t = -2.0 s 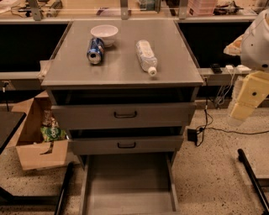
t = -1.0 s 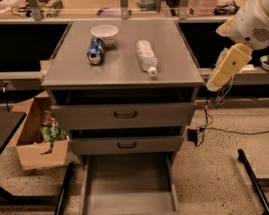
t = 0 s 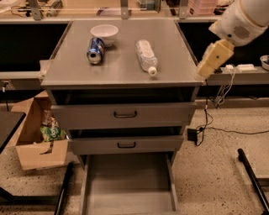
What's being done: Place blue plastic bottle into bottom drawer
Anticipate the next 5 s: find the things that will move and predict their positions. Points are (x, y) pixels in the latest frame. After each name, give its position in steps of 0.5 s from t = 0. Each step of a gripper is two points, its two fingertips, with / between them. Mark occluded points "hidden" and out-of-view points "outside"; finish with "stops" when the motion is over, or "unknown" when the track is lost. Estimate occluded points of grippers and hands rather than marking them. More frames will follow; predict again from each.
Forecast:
robot gripper with yellow fingers: (198, 79)/(199, 70) (188, 68)/(189, 61) (180, 60)/(181, 53) (174, 56)/(175, 51) (167, 52)/(169, 46) (156, 46)/(159, 41) (142, 42)/(145, 37) (139, 43)/(143, 37) (133, 45)/(139, 38) (131, 50)/(137, 42) (128, 55)/(136, 45)

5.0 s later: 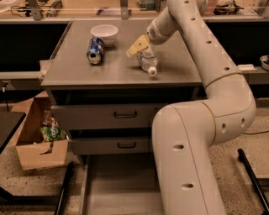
clear plastic bottle: (146, 57) (147, 56) (146, 49) (144, 37) (141, 33) (134, 34) (121, 35) (115, 40) (110, 43) (105, 56) (101, 76)
robot gripper with yellow fingers: (128, 55)/(136, 45) (132, 56)/(140, 47) (133, 49)/(142, 41) (133, 37)/(141, 29) (130, 33)/(138, 25) (123, 34)/(131, 26) (111, 36)/(119, 26) (105, 41)/(111, 31) (100, 46)/(105, 34) (95, 62)/(98, 48) (92, 85)/(91, 68)

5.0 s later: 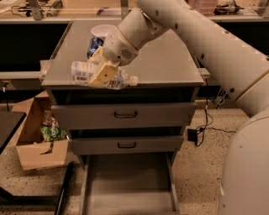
clear plastic bottle: (101, 76) (101, 80) (100, 102) (100, 123) (103, 132) (103, 145) (105, 149) (111, 154) (118, 160) (118, 160) (118, 163)
robot gripper with yellow fingers: (92, 85)/(91, 68) (91, 89)/(90, 72) (90, 111)/(88, 95) (91, 133)/(88, 116) (93, 142)/(90, 125) (94, 155)/(91, 138) (95, 159)/(92, 142) (101, 163)/(99, 147) (108, 169)/(107, 153) (108, 169)/(107, 153) (109, 172)/(107, 156)

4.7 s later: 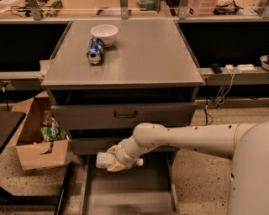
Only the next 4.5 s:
clear plastic bottle: (118, 161) (118, 164) (118, 166) (119, 169) (124, 178) (129, 185) (133, 188) (137, 189) stops
robot gripper with yellow fingers: (108, 170)/(107, 154) (109, 173)/(107, 157) (109, 174)/(108, 159) (111, 177)/(110, 161) (115, 185)/(116, 170) (121, 192)/(122, 177) (126, 193)/(127, 178) (130, 193)/(133, 179) (131, 193)/(135, 178) (131, 192)/(135, 178)

